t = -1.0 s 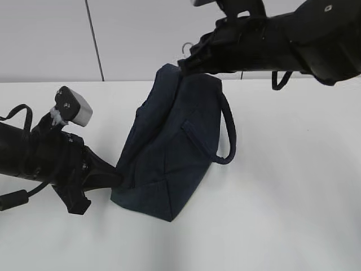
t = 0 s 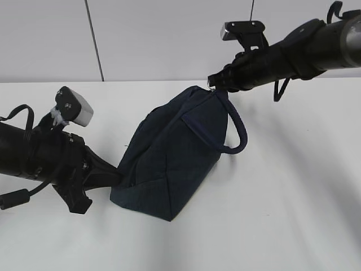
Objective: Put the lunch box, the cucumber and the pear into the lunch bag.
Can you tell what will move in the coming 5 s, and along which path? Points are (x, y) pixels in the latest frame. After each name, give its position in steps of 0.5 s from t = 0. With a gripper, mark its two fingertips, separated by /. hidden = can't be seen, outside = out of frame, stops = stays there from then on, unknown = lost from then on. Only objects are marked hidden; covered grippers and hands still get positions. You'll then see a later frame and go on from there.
dark blue lunch bag: (174, 154) (173, 149) (171, 147) stops
robot's left gripper: (120, 182)/(120, 183) (118, 182)/(120, 185) (99, 137)/(110, 150) (77, 133)/(91, 144) (25, 133)/(42, 142) outside outside stops
robot's right gripper: (222, 85)/(222, 85) (217, 83)/(227, 81) (199, 50)/(217, 49) (219, 83)/(237, 79) (271, 136)/(297, 127) outside outside stops

